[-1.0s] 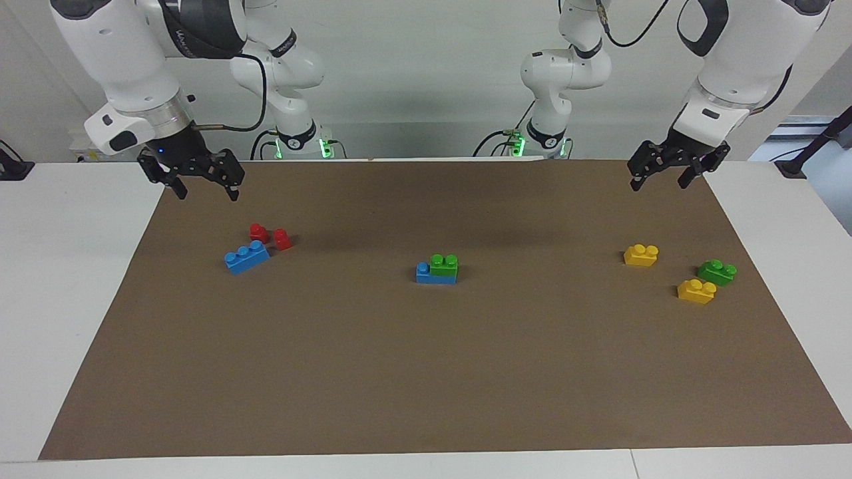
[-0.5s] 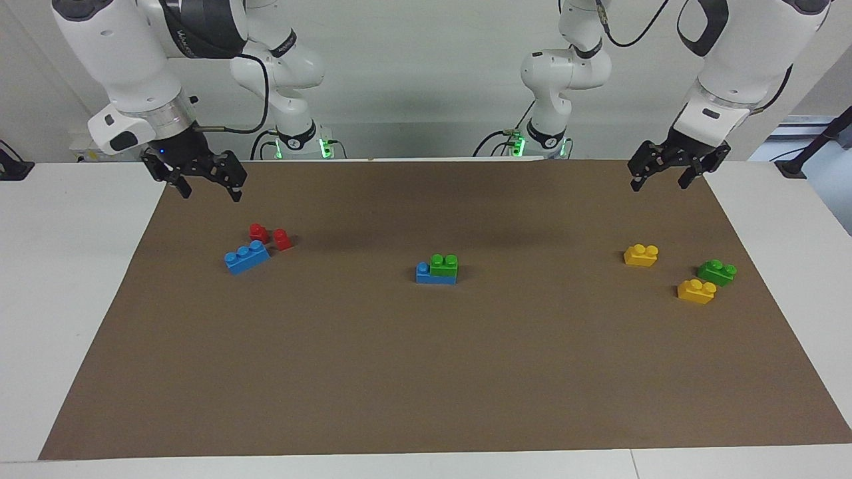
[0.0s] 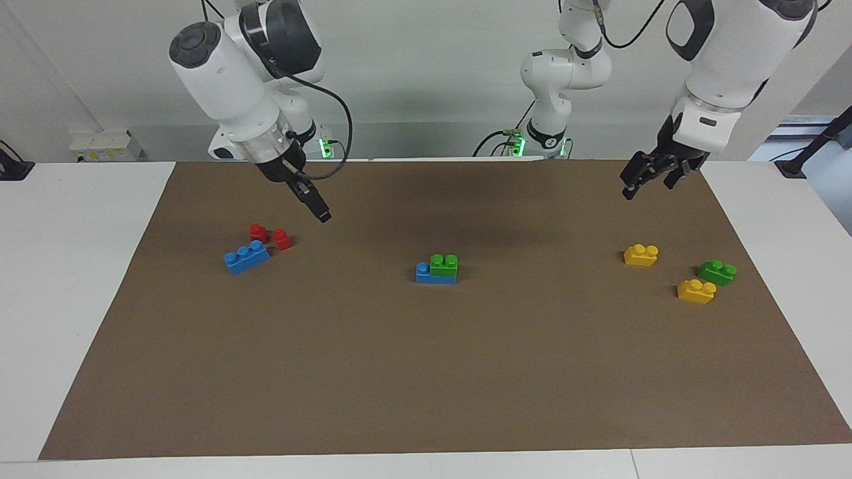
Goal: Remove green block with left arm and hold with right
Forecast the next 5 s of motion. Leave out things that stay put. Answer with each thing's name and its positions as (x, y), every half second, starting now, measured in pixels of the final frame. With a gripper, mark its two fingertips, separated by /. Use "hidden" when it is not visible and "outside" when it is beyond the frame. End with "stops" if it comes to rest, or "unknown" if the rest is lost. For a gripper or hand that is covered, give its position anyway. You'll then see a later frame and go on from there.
green block: (443, 265) (443, 265) (443, 265) (444, 265) (446, 266) (446, 274) (446, 274) (446, 274) (446, 274) (461, 265) (512, 252)
long blue block: (435, 274) (435, 274) (435, 274) (436, 274) (437, 275) (439, 283) (439, 283) (439, 283) (439, 283) (438, 285) (393, 287)
robot's left gripper: (631, 195)/(670, 186) (566, 224)/(587, 200) (501, 254)/(505, 224) (476, 275)/(471, 244) (463, 279)/(458, 248) (457, 281)/(450, 251) (454, 281)/(447, 251) (452, 283)/(445, 254) (450, 283)/(447, 267) (454, 278)/(452, 267) (532, 247)/(531, 235)
robot's right gripper: (306, 195)/(325, 218) (357, 227)/(365, 256) (387, 248)/(391, 278) (414, 259)/(415, 288) (425, 263)/(426, 290) (427, 274)/(427, 286) (427, 275)/(427, 286) (427, 275)/(427, 286) (427, 274)/(427, 285) (429, 276)/(429, 287) (371, 284)/(371, 296)

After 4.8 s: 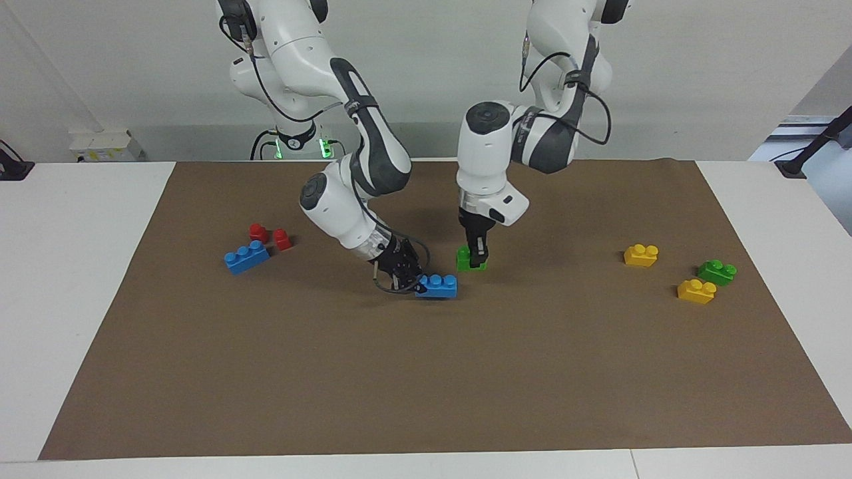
green block: (471, 259) (577, 241) (654, 272) (658, 300) (661, 322) stops
long blue block: (437, 286) (323, 289) (276, 282) stops
robot's left gripper: (496, 258)/(494, 246) (596, 251)/(596, 238) (660, 281)/(660, 269) (659, 323)/(660, 312) (667, 330)/(668, 318) (664, 338)/(667, 319) (664, 341)/(672, 312) (677, 307)/(699, 285) (669, 224)/(706, 212) (651, 184)/(693, 178) (646, 183)/(688, 179)
robot's right gripper: (407, 282)/(406, 294) (292, 283)/(292, 295) (264, 278)/(263, 289) (268, 279)/(267, 290) (264, 273)/(264, 294) (234, 227)/(250, 252) (194, 176)/(235, 183) (189, 183)/(235, 183) (187, 184)/(234, 184) stops

